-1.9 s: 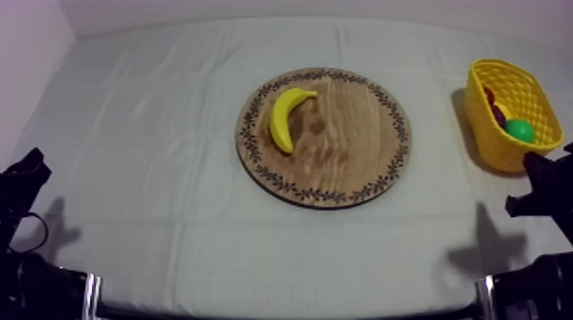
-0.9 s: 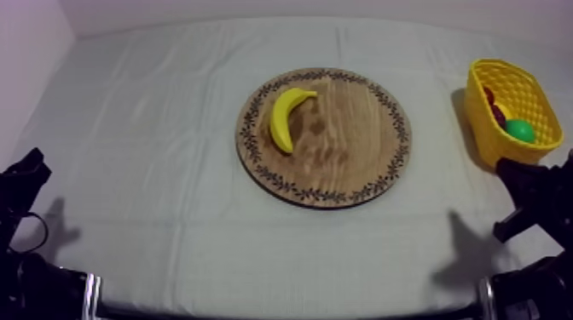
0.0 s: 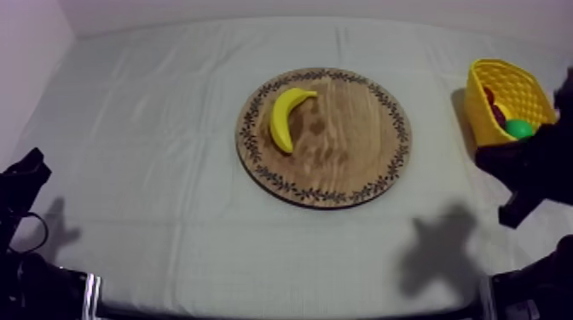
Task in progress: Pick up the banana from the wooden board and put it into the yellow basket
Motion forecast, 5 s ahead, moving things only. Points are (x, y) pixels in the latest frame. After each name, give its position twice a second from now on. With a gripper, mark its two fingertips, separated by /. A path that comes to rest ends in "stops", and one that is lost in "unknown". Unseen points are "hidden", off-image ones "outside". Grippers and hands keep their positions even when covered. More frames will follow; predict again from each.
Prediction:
yellow banana: (285, 115) (285, 115) (285, 115) (285, 115) (285, 115) (285, 115) (285, 115) (285, 115) (285, 115) (282, 115) (283, 104)
robot's right gripper: (479, 147)/(480, 147) (423, 53)/(423, 53) (321, 14)/(322, 14) (301, 3)/(301, 3) (317, 5)/(330, 8) outside/(347, 20) (272, 51)/(338, 60) (263, 86)/(321, 89) (256, 109)/(311, 108) (269, 108)/(295, 108) (272, 101)/(294, 100)

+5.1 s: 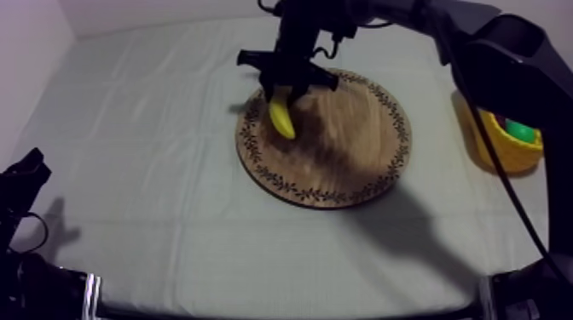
yellow banana: (283, 101) (283, 55) (325, 33) (383, 25) (462, 39) (541, 54) (562, 72) (537, 111) (512, 110) stops
robot's right gripper: (271, 91)/(293, 90) (270, 33)/(295, 34) (288, 7)/(315, 7) (376, 4)/(401, 6) (472, 17)/(493, 20) (535, 39)/(553, 40) (552, 55)/(568, 56) (520, 104)/(539, 105) (494, 96)/(536, 99) (494, 94)/(538, 97) (515, 77)/(559, 83)

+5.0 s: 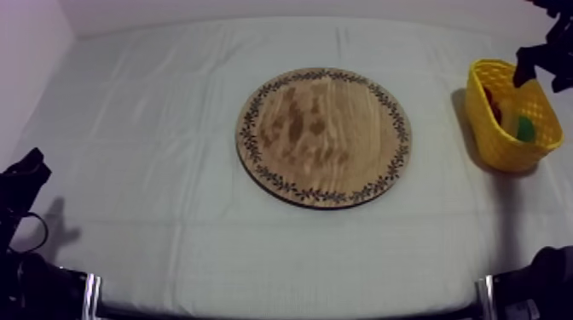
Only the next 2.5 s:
robot's right gripper: (515, 77)/(559, 83) (548, 76)/outside (554, 107)/(568, 107) (537, 148)/(538, 148) (536, 160)/(536, 160) (531, 159)/(531, 159)

